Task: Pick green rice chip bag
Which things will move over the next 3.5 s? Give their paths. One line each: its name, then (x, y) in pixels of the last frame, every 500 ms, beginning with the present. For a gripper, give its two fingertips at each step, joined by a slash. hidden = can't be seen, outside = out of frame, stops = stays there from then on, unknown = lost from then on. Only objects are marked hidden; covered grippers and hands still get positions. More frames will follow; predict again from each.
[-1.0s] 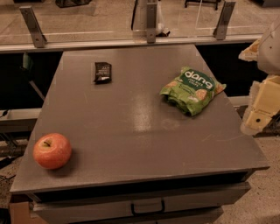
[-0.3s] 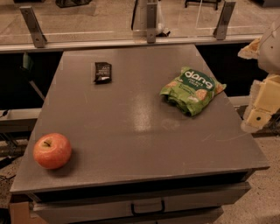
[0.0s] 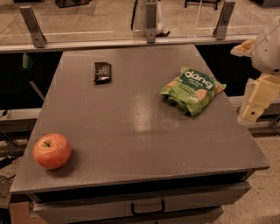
green rice chip bag: (192, 91) (192, 91) (192, 91) (192, 91) (190, 92) (189, 91) (189, 85) (188, 81)
robot gripper: (231, 52)/(242, 122) (218, 54)/(239, 114) (203, 60)/(233, 110) (188, 69)/(219, 111) (184, 76)/(210, 108) (184, 78)/(205, 100) (186, 72)/(203, 89) (187, 69)/(201, 82)

